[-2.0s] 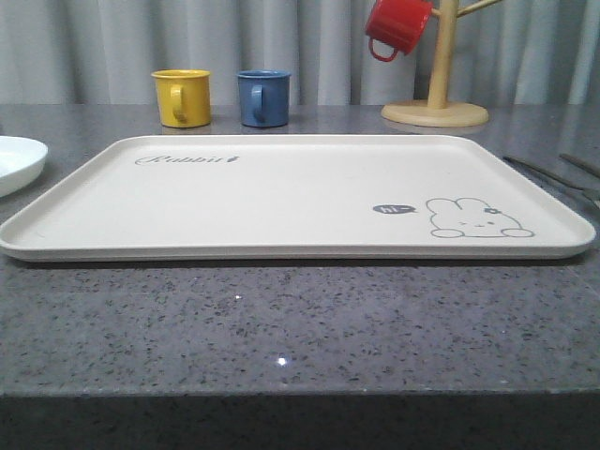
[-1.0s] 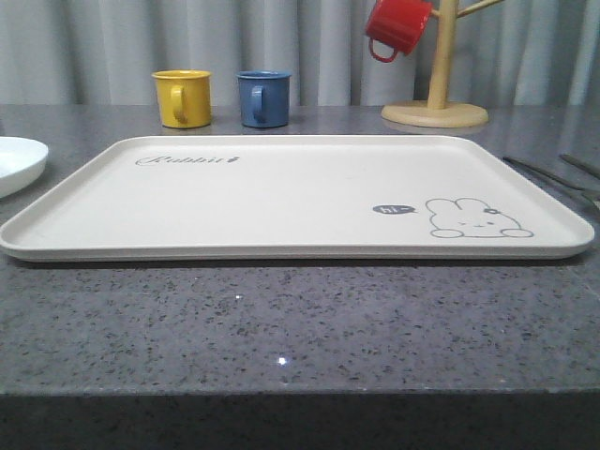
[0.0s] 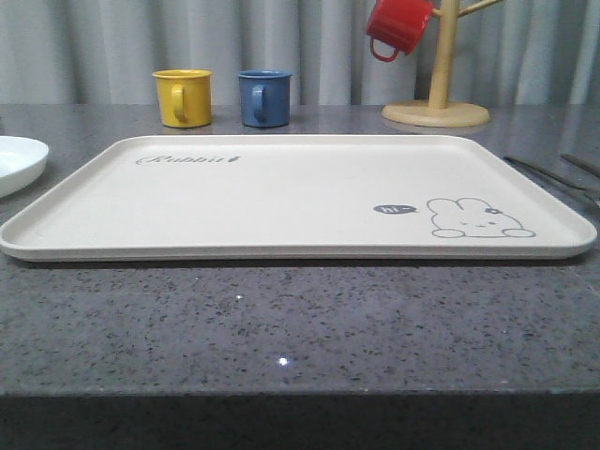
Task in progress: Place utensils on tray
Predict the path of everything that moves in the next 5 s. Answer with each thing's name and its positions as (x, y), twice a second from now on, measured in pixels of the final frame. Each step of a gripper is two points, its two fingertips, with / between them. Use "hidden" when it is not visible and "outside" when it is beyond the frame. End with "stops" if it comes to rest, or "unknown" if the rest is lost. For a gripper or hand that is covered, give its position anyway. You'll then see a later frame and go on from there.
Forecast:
white plate: (17, 165) (17, 165) (17, 165) (17, 165) (17, 165) (11, 161) (26, 87) (97, 78) (185, 164) (186, 182) (186, 182)
robot's left gripper: outside outside outside outside outside outside outside (162, 26)/(163, 26) (232, 143)/(233, 143) (230, 153)/(247, 169) outside

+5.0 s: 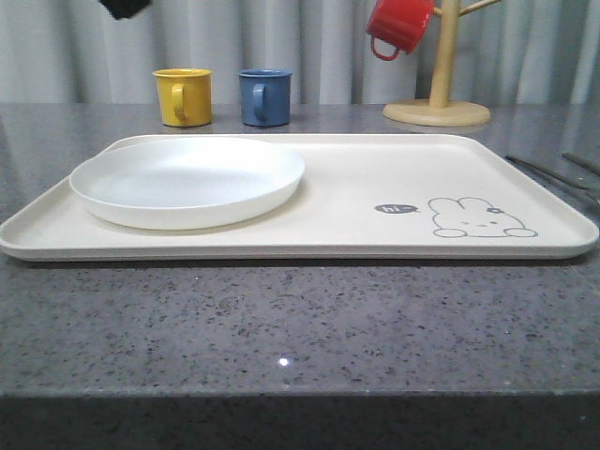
metal fork: (562, 181) (562, 181) (562, 181) (562, 181) (562, 181) (562, 181) (562, 181) (562, 179) (559, 113) (414, 138) (378, 191)
robot's right gripper: outside outside outside outside outside outside (561, 147)/outside (566, 183)/(576, 183) (577, 118)/(586, 118) (391, 110)/(399, 111) (362, 173)/(382, 176)

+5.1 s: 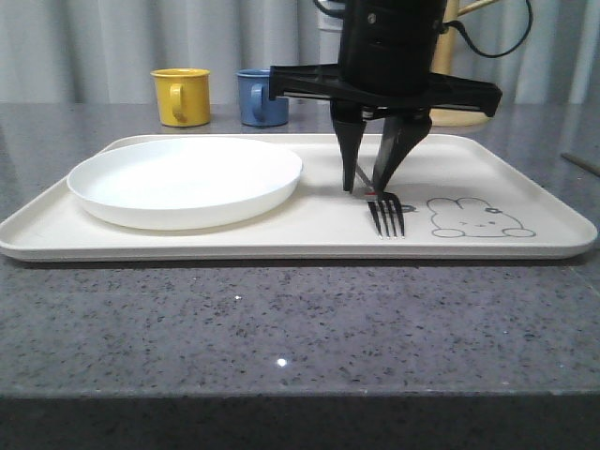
pair of metal chopsticks: (583, 165) (583, 165) (583, 165) (547, 167) (500, 169) (453, 171) (441, 196) stops
robot's right gripper: (358, 174)/(384, 177) (496, 70)/(547, 73) outside outside (586, 82)/outside (449, 152)/(466, 154) (429, 179)/(454, 183) (483, 133)/(518, 137) outside outside outside

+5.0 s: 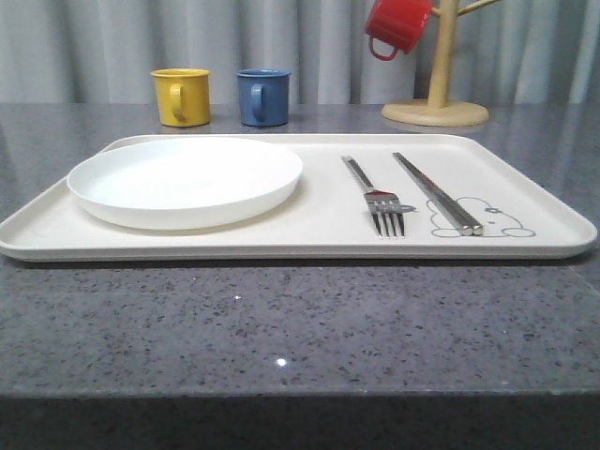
metal spoon: hidden hidden (568, 111) (538, 155) (511, 196) stops
robot's right gripper: outside outside outside (506, 148)/(514, 149) (492, 172)/(500, 173) (497, 114)/(522, 116) outside outside outside outside outside

